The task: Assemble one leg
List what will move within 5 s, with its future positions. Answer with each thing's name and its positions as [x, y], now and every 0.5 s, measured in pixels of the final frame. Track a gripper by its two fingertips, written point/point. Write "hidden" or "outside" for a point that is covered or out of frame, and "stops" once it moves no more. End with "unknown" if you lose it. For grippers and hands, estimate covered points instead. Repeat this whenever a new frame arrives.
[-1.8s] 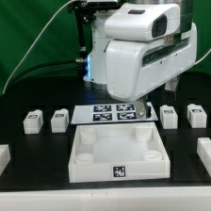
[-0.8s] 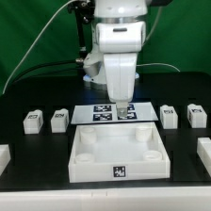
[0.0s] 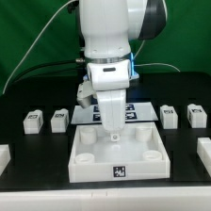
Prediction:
white square tabletop: [118, 152] [118, 151] [119, 152] [131, 158] [142, 162] [153, 166] [160, 168] stops
gripper: [115, 139]/[113, 125] [114, 132]/[114, 131] [114, 132]/[114, 131] [126, 136]/[126, 135] [147, 145]/[147, 143] [152, 146]/[151, 144] [152, 149]/[150, 142] [152, 154]/[149, 138] [150, 148]/[149, 133] [175, 116]/[188, 105] [179, 110]/[206, 102]

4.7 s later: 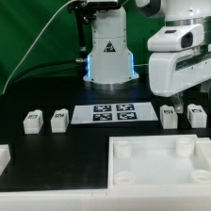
white table leg with tags: [197, 116] [197, 116] [197, 116] [197, 116] [197, 116] [197, 116] [198, 116] [200, 116] [200, 116] [201, 101] [201, 86]
gripper: [184, 111]/[202, 101] [182, 109]/outside [191, 107]/outside [184, 109]/outside [183, 109]/outside [186, 113]/outside [188, 116]/outside [194, 115]/[207, 115] [194, 115]/[207, 115] [193, 100]/[207, 98] [193, 86]/[208, 85]

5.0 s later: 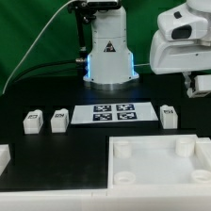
white table leg with tags: [201, 86] [203, 79] [202, 74] [189, 83] [195, 88] [189, 104] [203, 125] [205, 139] [205, 149] [204, 154] [203, 153]
gripper: [193, 86]/[208, 85] [197, 75]/outside [195, 70]/outside [177, 76]/[197, 74] [184, 84]/[205, 80] [177, 100]/[197, 96] [193, 122]/outside [195, 136]/outside [195, 146]/outside [194, 151]/outside [184, 155]/outside

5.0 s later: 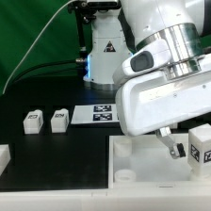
gripper: [184, 155]/outside [182, 154]/outside [190, 130]/outside [185, 141]/outside [187, 144]/outside [195, 139]/outside [195, 139]/outside [194, 139]/outside [201, 135]/outside [191, 135]/outside [187, 144]/outside

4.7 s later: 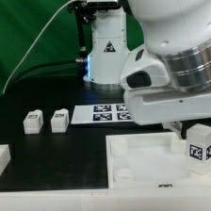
white square tabletop: [157, 165] [157, 164] [156, 164] [154, 164] [149, 163] [144, 162] stops
white table leg with tags: [200, 151] [198, 151] [196, 152] [193, 152] [187, 151] [182, 149] stops
gripper: [190, 137]/outside [189, 148]/outside [189, 166]/outside [196, 159]/[208, 149] [199, 158]/outside [186, 164]/[208, 160] [175, 167]/outside [173, 154]/outside [153, 159]/[196, 145] [152, 157]/[197, 146] [155, 156]/[200, 145]

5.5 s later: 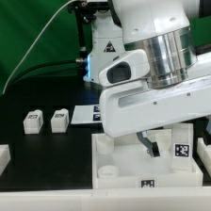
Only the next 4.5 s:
white square tabletop: [144, 162] [150, 164] [156, 167] [160, 168] stops
white table leg with tags: [182, 149] [189, 151] [196, 153] [202, 155] [206, 157] [206, 157] [204, 157] [201, 157] stops
gripper: [160, 154]/[204, 144] [172, 151]/[192, 147] [182, 152]/[202, 152] [187, 152]/[194, 157] [188, 149]/[199, 158] [189, 142]/outside [183, 152]/outside [195, 150]/outside [204, 149]/outside [196, 148]/outside

